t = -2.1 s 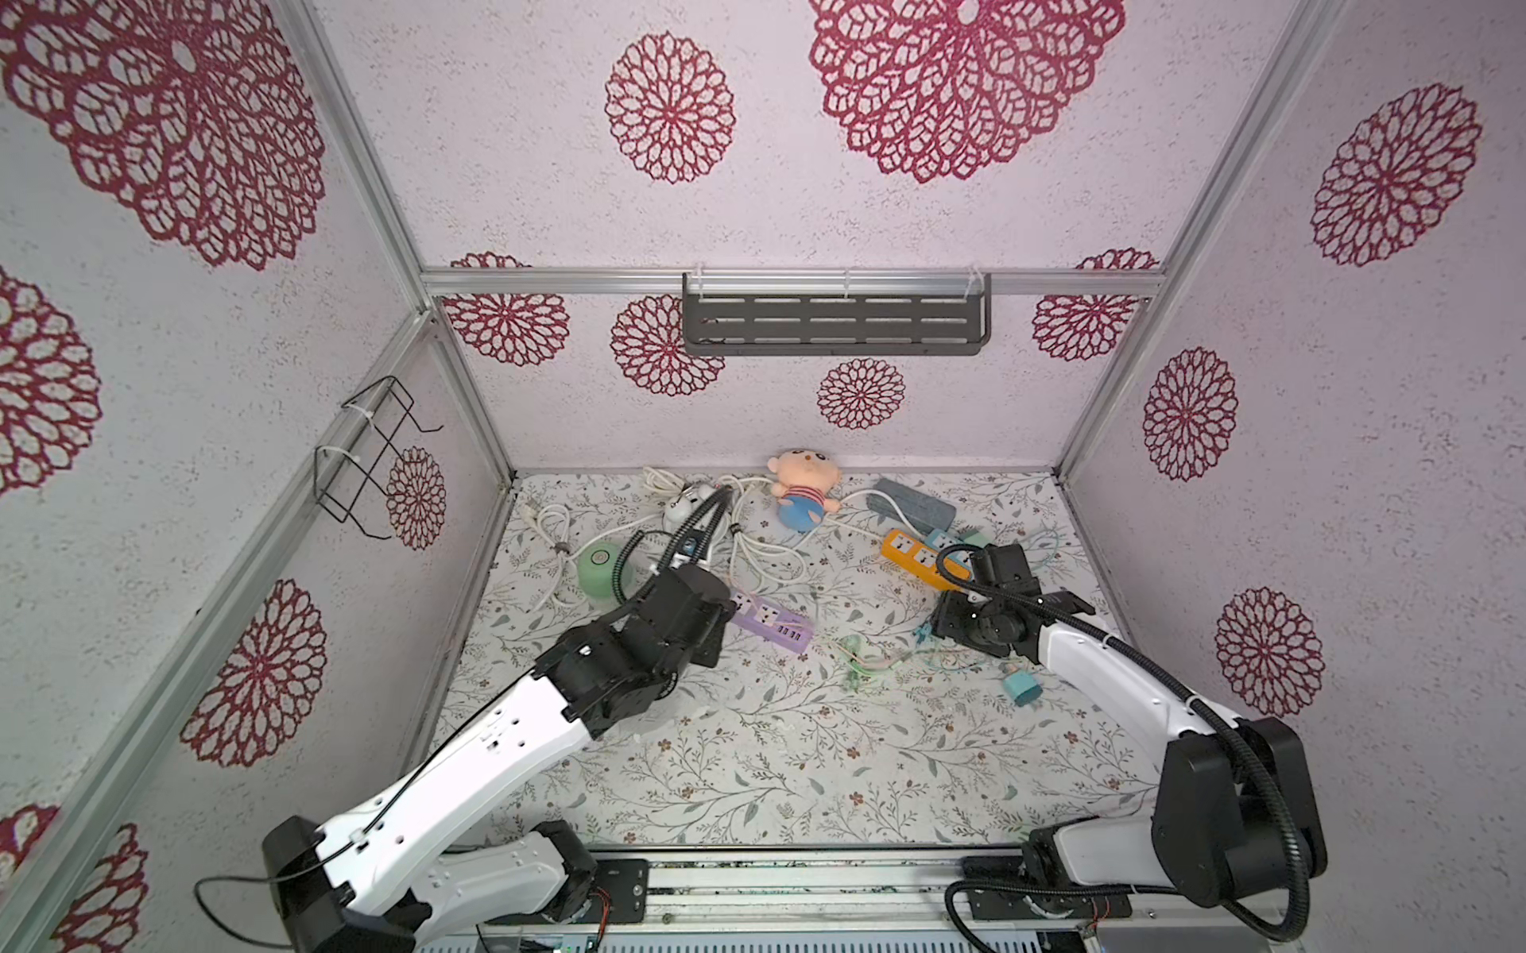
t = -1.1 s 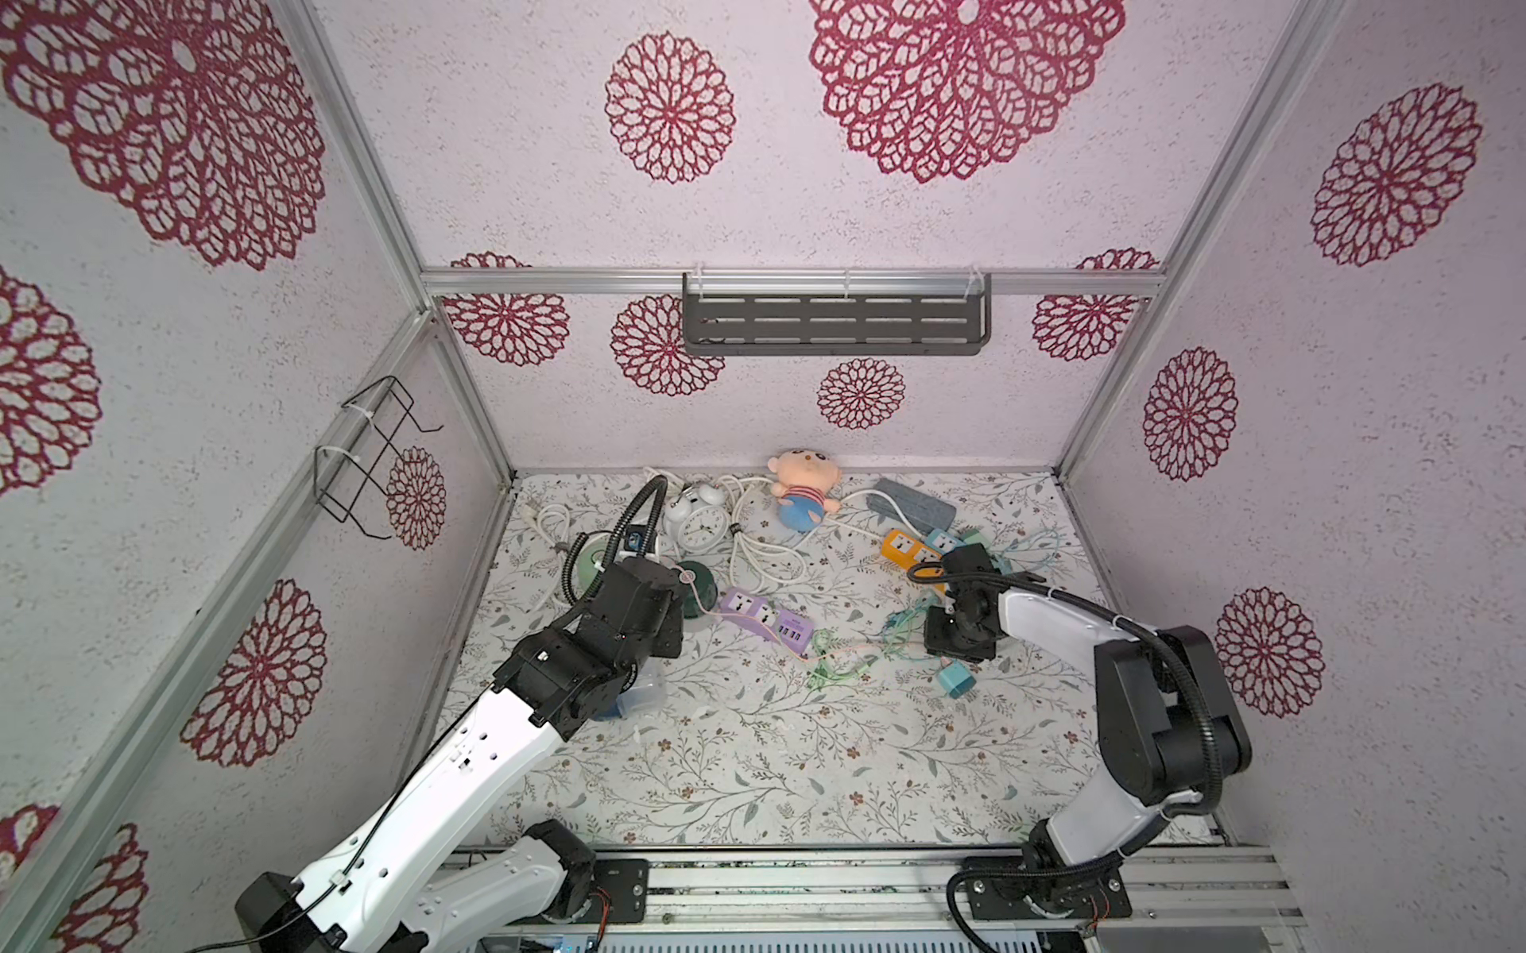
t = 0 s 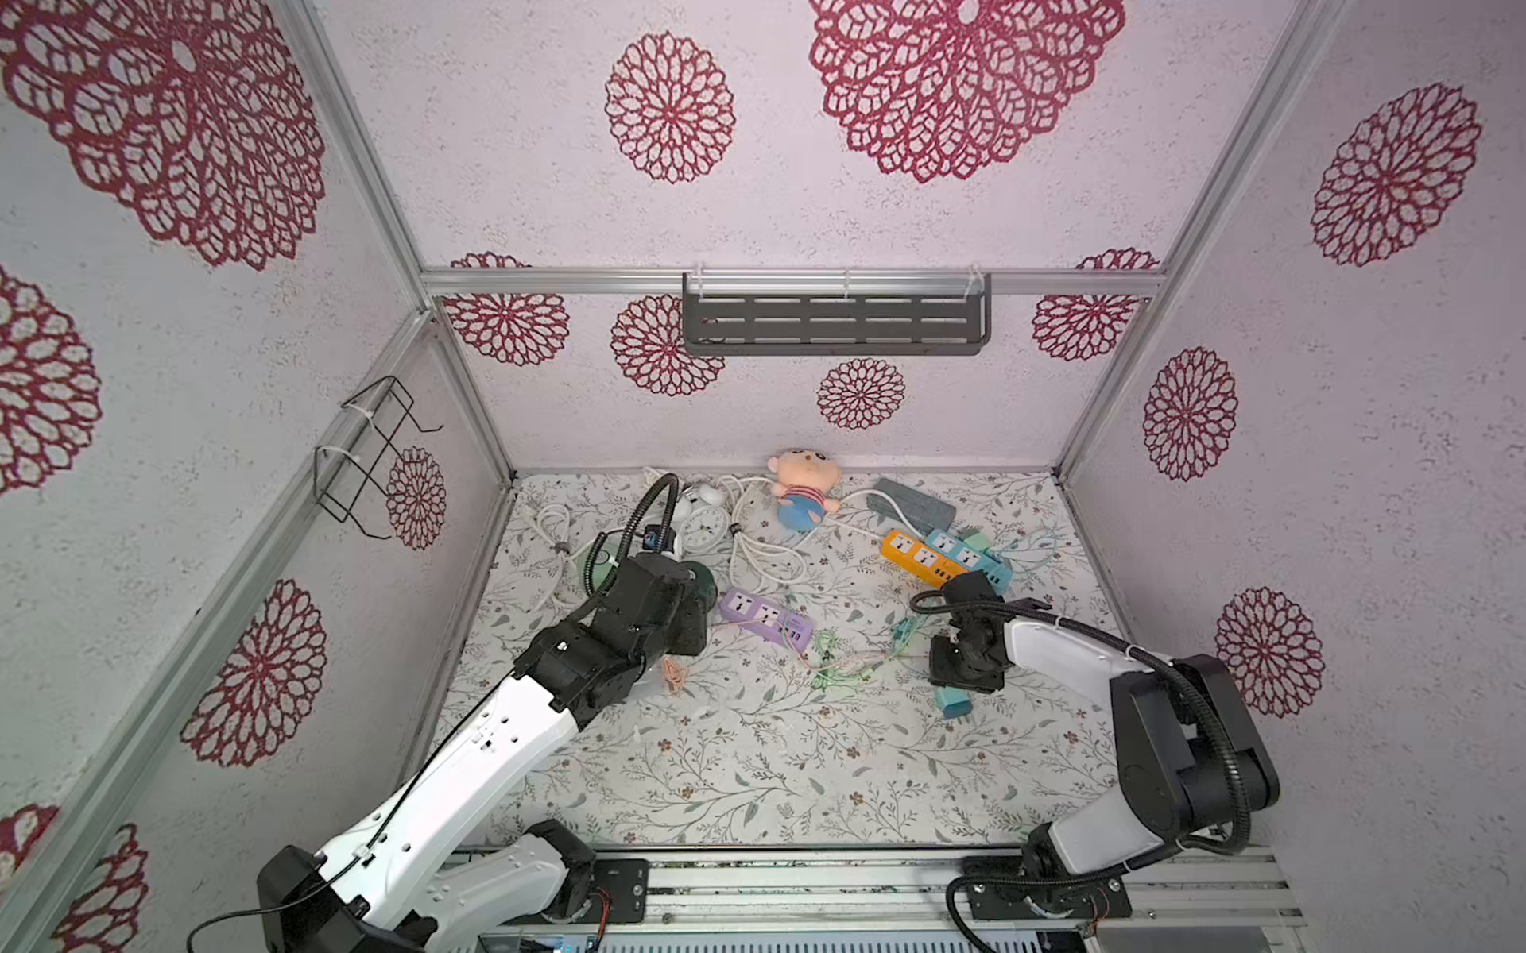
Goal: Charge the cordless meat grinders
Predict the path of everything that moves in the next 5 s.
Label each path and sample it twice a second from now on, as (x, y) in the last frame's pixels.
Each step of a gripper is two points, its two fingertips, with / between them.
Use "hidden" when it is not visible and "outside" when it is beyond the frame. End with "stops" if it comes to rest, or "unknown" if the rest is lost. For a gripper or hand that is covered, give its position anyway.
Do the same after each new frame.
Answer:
teal charger plug: (951, 698) (942, 709) (932, 682) hidden (904, 631) (874, 634) (831, 646) (806, 660) (804, 656) (797, 644) (792, 636)
green charging cable: (837, 665) (837, 665) hidden (837, 672) hidden hidden hidden (816, 703) (803, 746) stops
robot's left gripper: (664, 603)/(704, 605) (662, 632)/(708, 628) (765, 637)/(813, 638) (862, 644)/(907, 651) (882, 645)/(919, 654) (882, 648)/(898, 651) (821, 687)/(834, 693) (799, 678)/(809, 683) (794, 669)/(803, 673) (790, 663)/(798, 665) (788, 652)/(796, 654)
robot's right gripper: (934, 678)/(963, 683) (944, 689)/(950, 690) (937, 660)/(943, 661) (910, 628)/(914, 631) (901, 617)/(905, 620) (897, 610)/(919, 624) (863, 578)/(882, 572) (812, 639)/(818, 628) (799, 642)/(801, 634) (795, 642)/(796, 636) (788, 637)/(789, 631)

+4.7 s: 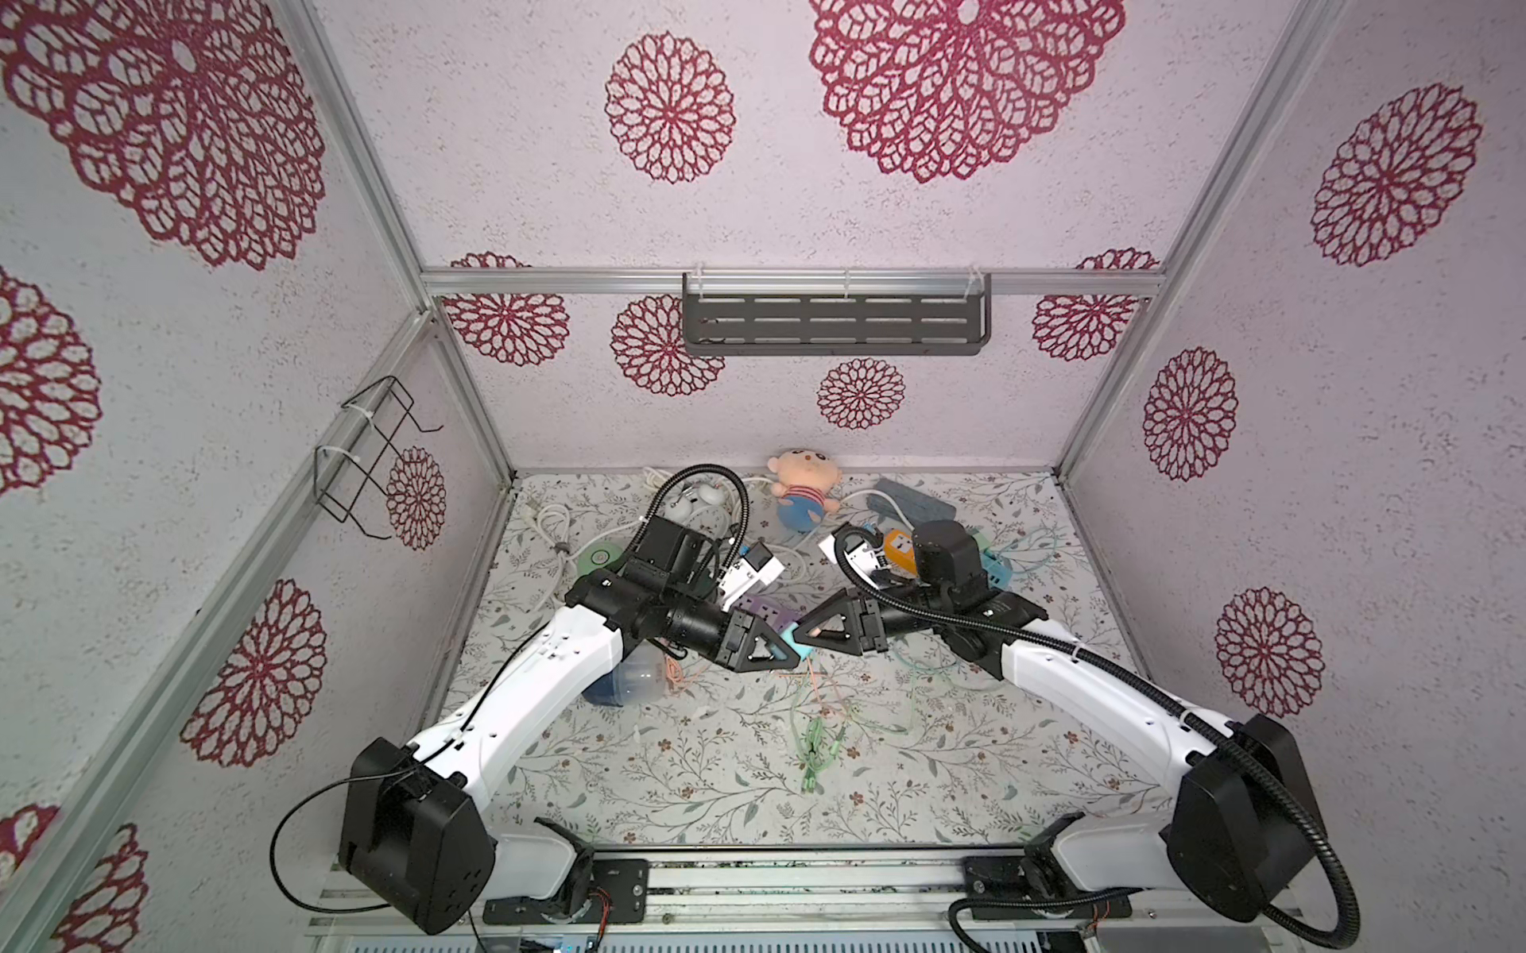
teal charger plug: (794, 641) (791, 631) (788, 621) (785, 613) (781, 606) stops
robot's left gripper: (789, 657)/(796, 659) (787, 649)/(793, 651) (772, 630)/(789, 633) (702, 606)/(742, 604) (668, 639)/(715, 630) (667, 642)/(712, 631) (667, 644)/(712, 634) (666, 648)/(711, 638) (664, 646)/(712, 634) (621, 647)/(679, 623) (552, 675)/(602, 630)
robot's right gripper: (793, 638)/(794, 631) (787, 634)/(788, 628) (788, 622)/(788, 618) (793, 617)/(805, 611) (785, 600)/(797, 591) (773, 592)/(782, 581) (769, 592)/(776, 579) (771, 593)/(777, 580) (769, 601)/(775, 588) (763, 611)/(792, 574) (758, 555)/(787, 533)

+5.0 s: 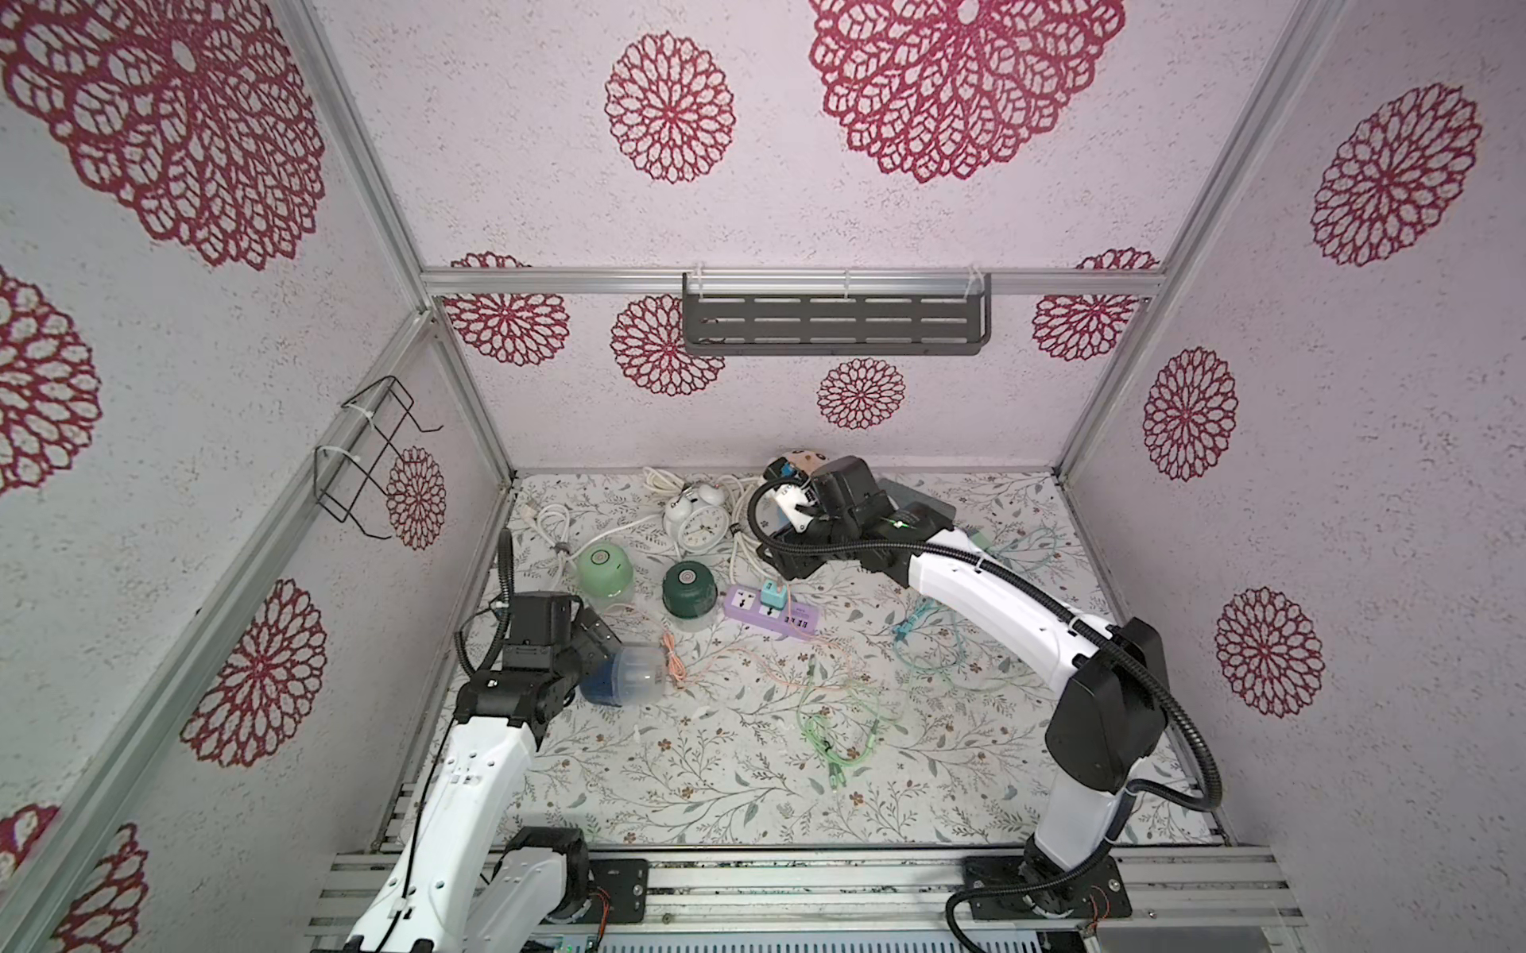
orange charging cable: (672, 660) hidden hidden hidden hidden hidden hidden (646, 629) stops
robot's left gripper: (552, 675)/(602, 630) (553, 681)/(594, 634) (564, 675)/(601, 632) (582, 663)/(614, 621) (587, 643)/(622, 604) (553, 670)/(603, 630) (534, 665)/(581, 624) (526, 643)/(572, 604) (560, 627)/(582, 608) (582, 618)/(586, 615) (606, 634)/(609, 633)
robot's right gripper: (758, 555)/(787, 533) (683, 664)/(712, 642) (644, 676)/(684, 658) (636, 672)/(670, 660) (646, 680)/(667, 673) (660, 678)/(680, 673) (656, 677)/(676, 672) (658, 678)/(683, 670) (658, 683)/(684, 675) (651, 674)/(678, 667) (638, 668)/(658, 663)

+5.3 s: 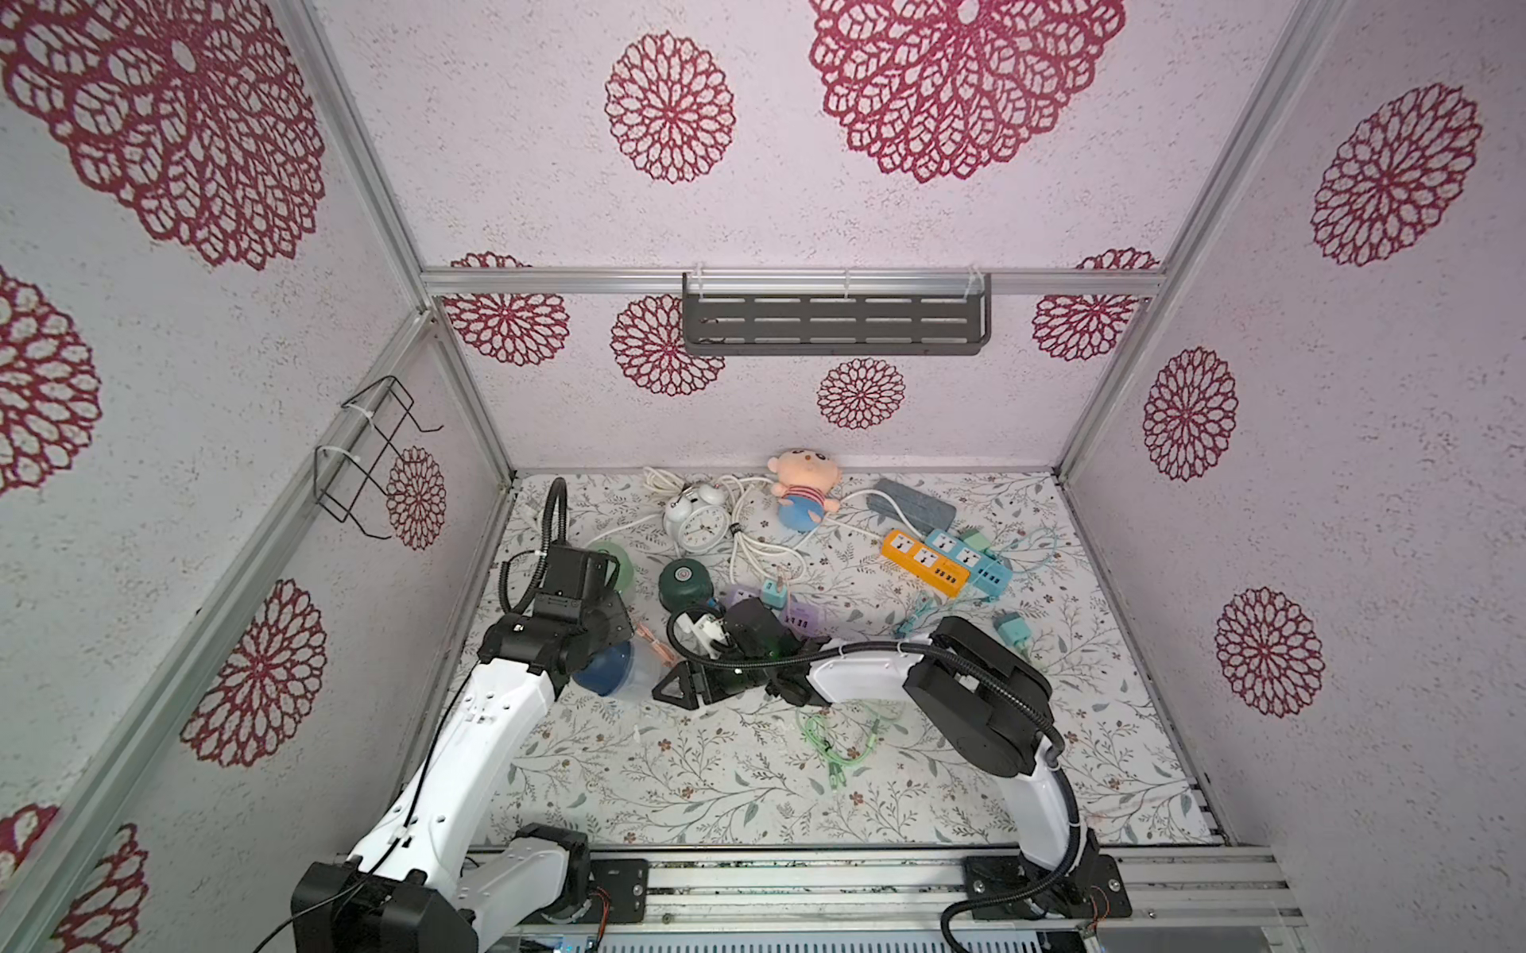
blue meat grinder: (608, 665) (614, 671) (621, 678) (626, 683) (631, 688) (646, 686) (644, 706) (641, 712) stops
orange charging cable: (651, 641) hidden (663, 646) hidden hidden hidden (694, 684) (688, 679) (680, 673) stops
robot's left gripper: (603, 620)/(606, 619) (614, 630)/(618, 629) (607, 629)/(610, 628) (600, 664)/(604, 663) (620, 687)/(624, 686) (640, 652)/(645, 651) (636, 660)/(641, 659) (647, 657)/(656, 655) (636, 649)/(678, 642) (611, 601)/(677, 586) (694, 588)/(749, 581)
robot's right gripper: (655, 693)/(681, 685) (648, 686)/(662, 682) (662, 685)/(679, 682) (670, 701)/(685, 695) (667, 698)/(685, 691) (685, 662)/(706, 658) (656, 647)/(677, 647) (650, 691)/(669, 689) (664, 681)/(687, 679) (683, 660)/(723, 653) (806, 636)/(840, 630)

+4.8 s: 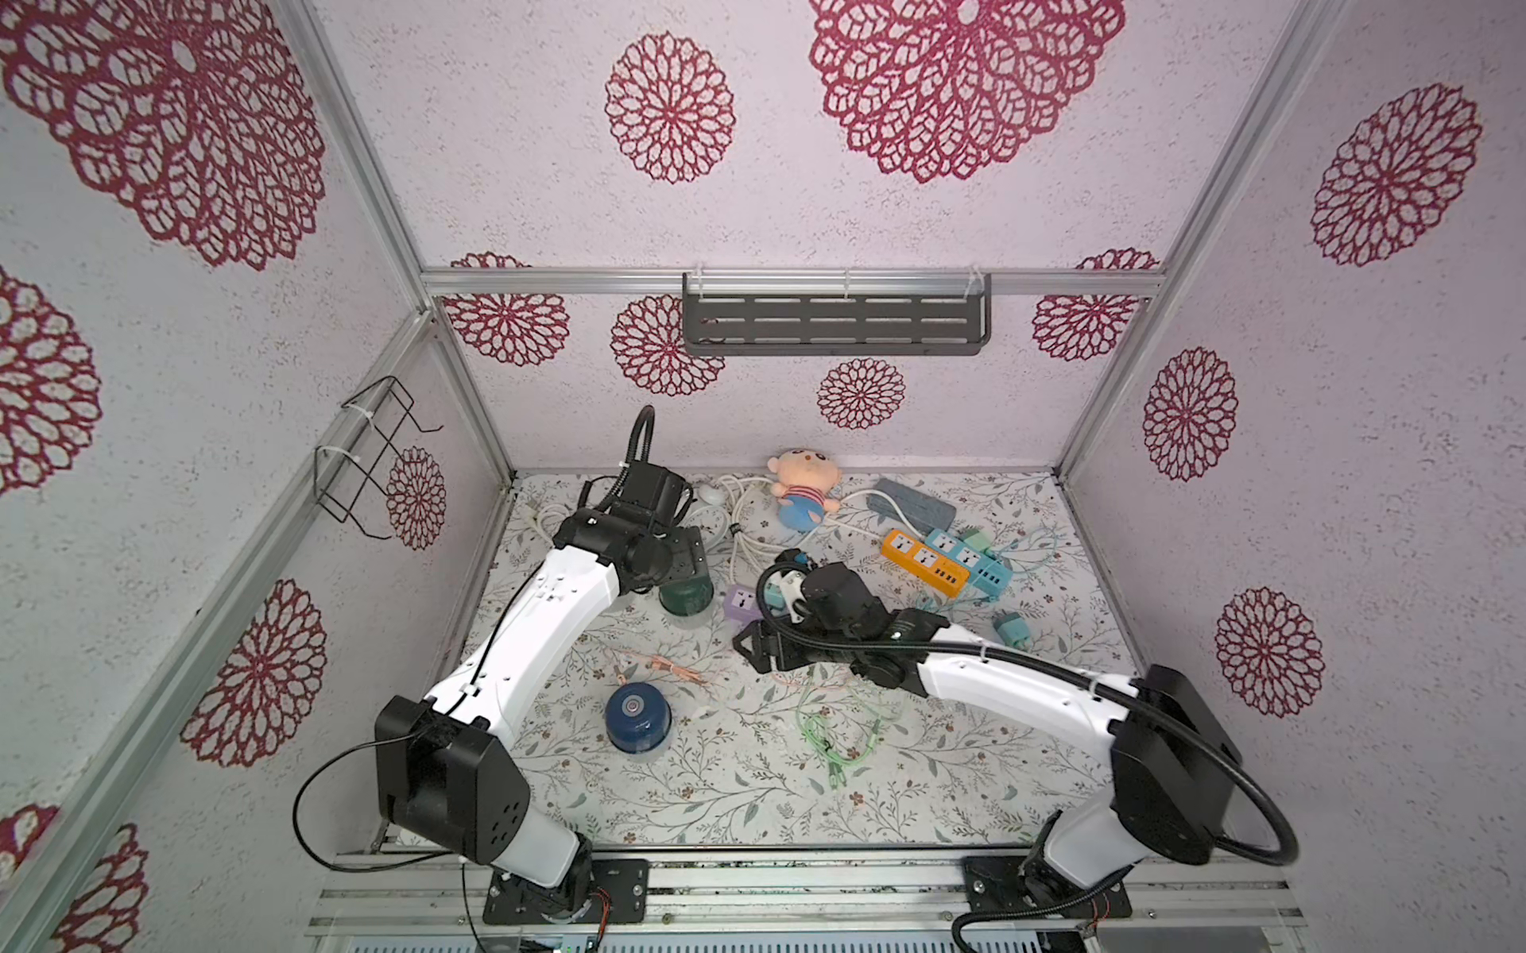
green charging cable: (835, 741) (835, 741) (835, 741) (835, 741) (838, 741) (839, 733) (827, 715) (823, 712) (820, 704) (819, 693) (823, 686)
robot's left gripper: (641, 574)/(698, 560) (693, 650)/(744, 642) (673, 649)/(724, 636) (673, 649)/(723, 636) (678, 650)/(728, 636) (711, 638)/(754, 620) (752, 620)/(782, 605) (766, 610)/(782, 601) (781, 605)/(784, 603) (809, 566)/(811, 566) (812, 566)/(814, 566)
robot's right gripper: (738, 641)/(781, 631) (791, 687)/(812, 682) (784, 691)/(802, 690) (794, 686)/(811, 685) (807, 683)/(812, 682) (794, 670)/(795, 669) (789, 642)/(791, 642) (781, 649)/(782, 649) (779, 644)/(786, 642) (796, 627)/(808, 622) (803, 621)/(804, 619)

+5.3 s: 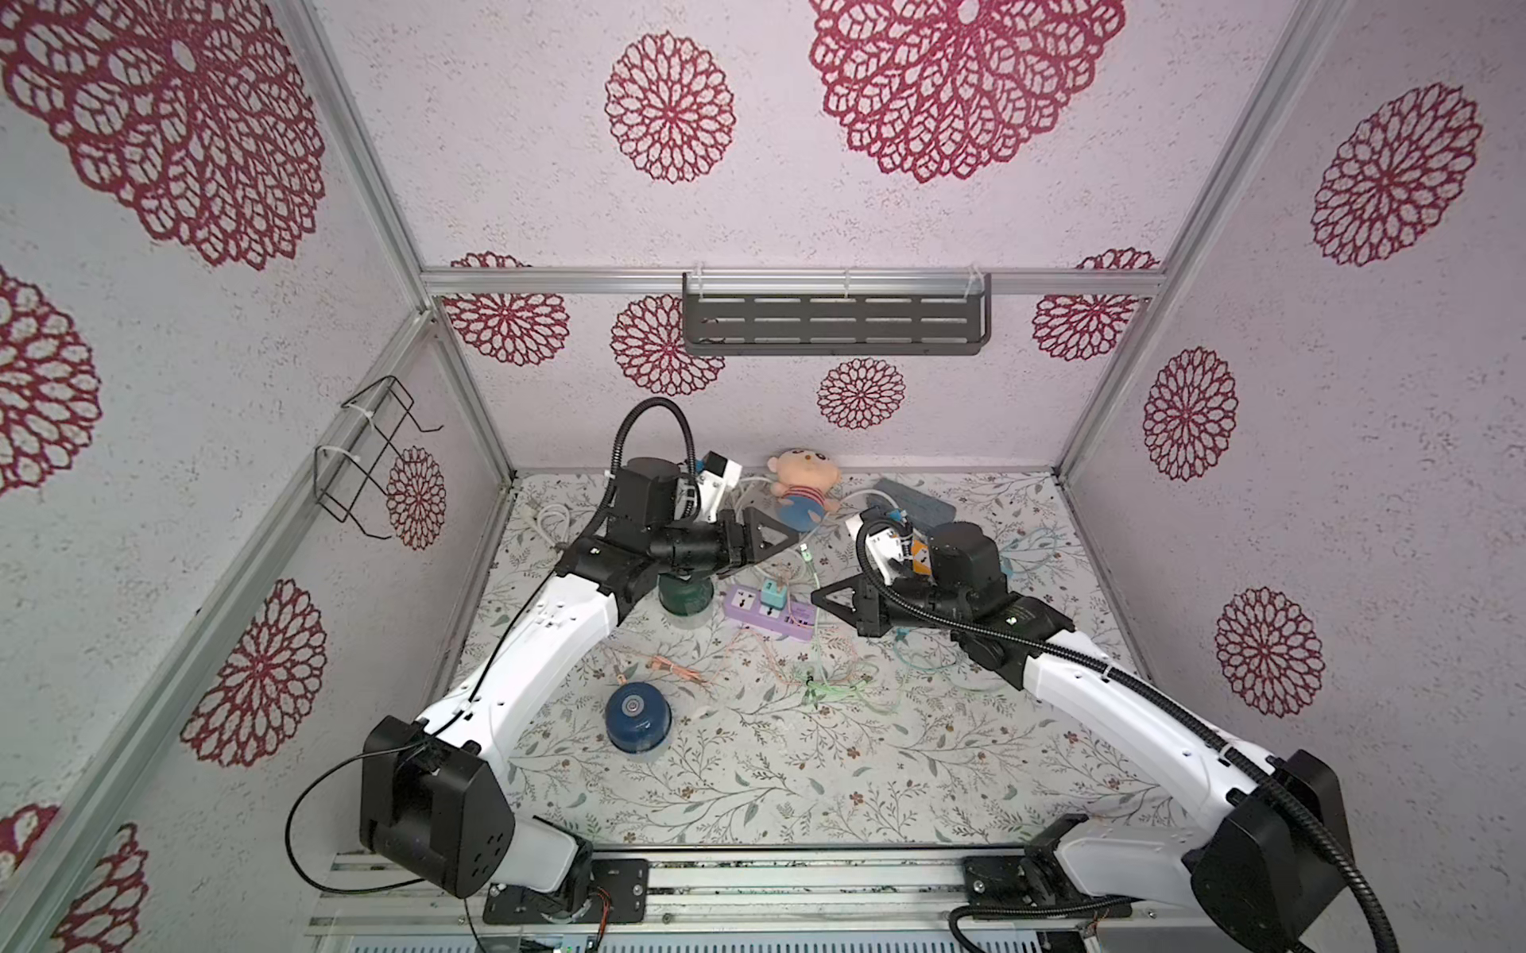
robot's left gripper: (771, 548)/(795, 536) (760, 567)/(785, 548) (790, 566)/(808, 551) (794, 565)/(798, 561) (797, 579)/(800, 577) (800, 566)/(803, 566) (802, 562)/(805, 562) (788, 553)/(803, 549) (755, 567)/(765, 550) (774, 581)/(784, 559) (777, 601)/(786, 584)
robot's right gripper: (814, 596)/(815, 596) (828, 586)/(830, 585) (805, 597)/(807, 596) (807, 603)/(809, 602) (806, 611)/(850, 587) (813, 591)/(829, 583) (799, 583)/(804, 581) (801, 584)/(802, 584) (815, 585)/(817, 583) (799, 601)/(801, 599) (795, 602)/(797, 600)

